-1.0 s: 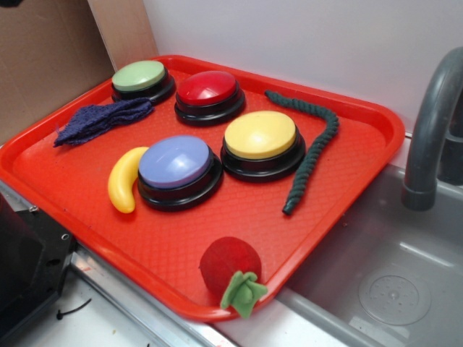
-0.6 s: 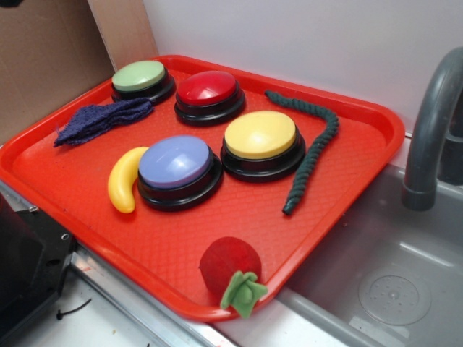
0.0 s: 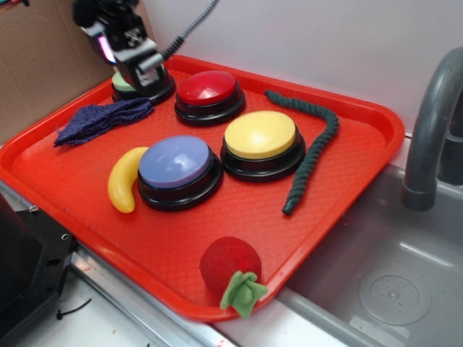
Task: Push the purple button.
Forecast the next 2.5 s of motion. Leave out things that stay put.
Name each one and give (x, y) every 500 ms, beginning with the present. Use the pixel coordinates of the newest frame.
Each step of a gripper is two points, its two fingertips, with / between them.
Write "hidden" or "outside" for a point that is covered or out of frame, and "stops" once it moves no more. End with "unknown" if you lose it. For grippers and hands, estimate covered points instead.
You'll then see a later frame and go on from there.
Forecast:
robot's right gripper: (128, 64)/(156, 83) (166, 121)/(192, 143) (172, 139)/(197, 167) (147, 99)/(168, 124) (142, 77)/(169, 99) (136, 66)/(164, 87)

